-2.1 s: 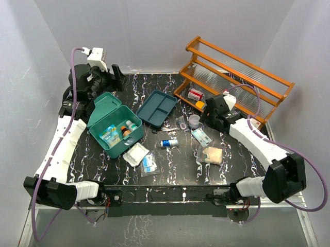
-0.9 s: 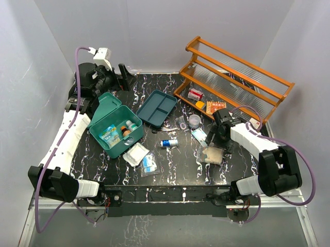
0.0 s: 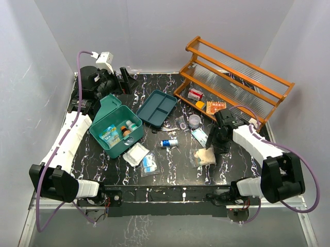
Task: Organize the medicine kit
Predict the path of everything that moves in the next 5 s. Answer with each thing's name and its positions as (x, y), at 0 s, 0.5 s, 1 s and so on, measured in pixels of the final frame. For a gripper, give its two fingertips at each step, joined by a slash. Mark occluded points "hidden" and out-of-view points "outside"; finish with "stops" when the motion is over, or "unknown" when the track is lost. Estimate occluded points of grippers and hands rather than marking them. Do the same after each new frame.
clear bag of beige gloves: (203, 157) (201, 157) (200, 157) (199, 157) (195, 152) (175, 129) (156, 110) (153, 111) (150, 111) (133, 115) (118, 121)
robot's left gripper: (124, 81)/(140, 82) (125, 81)/(140, 82) (126, 82)/(141, 82) (126, 82)/(141, 82) (128, 85)/(142, 85) (143, 97)/(153, 97) (149, 107)/(155, 106) (148, 106)/(153, 106) (151, 108)/(151, 108) (140, 107)/(141, 107) (114, 117)/(114, 117)
robot's right gripper: (208, 148)/(217, 152) (207, 151)/(210, 152) (207, 150)/(209, 151) (204, 149)/(212, 152) (204, 149)/(206, 150) (189, 111)/(190, 111) (158, 100)/(159, 99) (155, 102)/(156, 102) (152, 103)/(155, 101) (160, 101)/(169, 99) (162, 102)/(171, 100)

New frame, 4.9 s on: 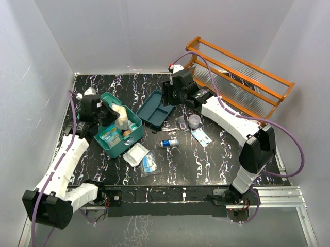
clear bag of beige gloves: (120, 117) (114, 129) (113, 136) (113, 137) (111, 137) stops
robot's left gripper: (118, 114)/(118, 114) (110, 124)/(110, 123) (111, 133)/(111, 132) (105, 138)/(109, 132) (104, 132)/(108, 128) (114, 137)/(117, 134) (114, 138)/(117, 136) (108, 119)/(115, 115) (105, 114)/(114, 109) stops
robot's right gripper: (161, 101)/(171, 99) (162, 104)/(171, 102) (162, 103)/(171, 102) (162, 104)/(171, 102) (161, 105)/(170, 103) (161, 108)/(170, 106) (160, 115)/(172, 113) (150, 135)/(159, 132) (143, 147)/(152, 145) (142, 152)/(150, 150) (140, 151)/(145, 150)

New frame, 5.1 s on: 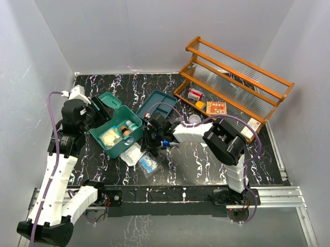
white gauze packet: (133, 154) (143, 141) (150, 122) (148, 107) (144, 108) (137, 112) (124, 119) (116, 126) (112, 134) (111, 137) (111, 137)
robot's left gripper: (104, 114)/(113, 109) (108, 113)/(118, 108) (121, 111)/(135, 109) (138, 105)/(145, 106) (142, 106)/(144, 107) (141, 107)/(141, 108) (125, 114)/(126, 115) (116, 123)/(117, 123) (112, 130)/(113, 131) (108, 133)/(112, 136) (107, 126)/(112, 129)
robot's right gripper: (141, 150)/(143, 150) (149, 144)/(150, 144) (167, 116)/(168, 116) (155, 100)/(156, 99) (152, 104)/(153, 103) (152, 106)/(158, 99) (162, 102)/(172, 98) (161, 108)/(170, 104) (160, 109)/(170, 107) stops

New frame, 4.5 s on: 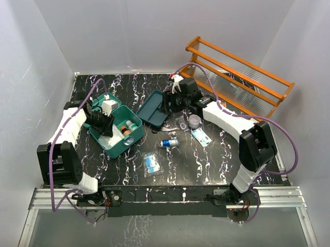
robot's left gripper: (108, 133)/(112, 136) (107, 126)/(112, 129) (110, 135)/(115, 138) (109, 135)/(113, 138) (110, 137)/(113, 139) (108, 136)/(108, 137) (103, 132)/(106, 134) (106, 121)/(110, 124) (94, 93)/(107, 94) (97, 100)/(111, 96) (99, 102)/(113, 98)
robot's right gripper: (160, 110)/(170, 107) (160, 112)/(170, 109) (160, 113)/(170, 110) (160, 113)/(170, 110) (160, 113)/(170, 110) (161, 113)/(170, 110) (161, 113)/(170, 110) (161, 113)/(171, 110) (164, 116)/(175, 114) (157, 151)/(166, 142) (156, 161)/(163, 153)

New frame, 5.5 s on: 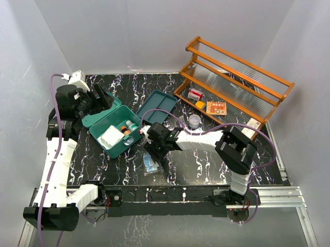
clear bag of blue wipes: (152, 164) (152, 153) (153, 143) (151, 128) (143, 114) (135, 103) (135, 103) (134, 102) (128, 104) (116, 115) (111, 131)
robot's left gripper: (99, 102)/(113, 98) (99, 101)/(113, 97) (106, 102)/(118, 99) (119, 109)/(129, 106) (128, 106)/(134, 103) (132, 102)/(133, 101) (133, 102)/(133, 102) (132, 101)/(132, 101) (128, 100)/(128, 100) (110, 115)/(110, 114) (108, 127)/(108, 127)
robot's right gripper: (154, 160)/(158, 155) (156, 156)/(157, 155) (156, 140)/(157, 139) (153, 125)/(154, 124) (139, 100)/(140, 99) (135, 100)/(136, 99) (135, 99)/(136, 98) (138, 100)/(140, 98) (146, 97)/(157, 93) (148, 102)/(160, 97) (151, 104)/(162, 100)

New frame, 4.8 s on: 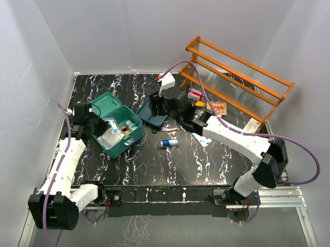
clear bag of blue wipes: (111, 129) (112, 136) (110, 138) stops
robot's left gripper: (109, 126)/(109, 125) (108, 132)/(108, 132) (103, 140)/(107, 134) (101, 132)/(103, 128) (107, 136)/(110, 132) (107, 136)/(111, 132) (104, 121)/(112, 114) (112, 101)/(121, 97) (114, 98)/(124, 95) (116, 98)/(125, 94) (117, 97)/(126, 93)
robot's right gripper: (150, 104)/(161, 100) (153, 105)/(164, 100) (152, 105)/(164, 101) (152, 106)/(163, 102) (152, 106)/(164, 102) (155, 109)/(166, 105) (161, 121)/(173, 116) (167, 136)/(178, 127) (169, 140)/(179, 131) (167, 145)/(176, 136) (166, 145)/(173, 138)

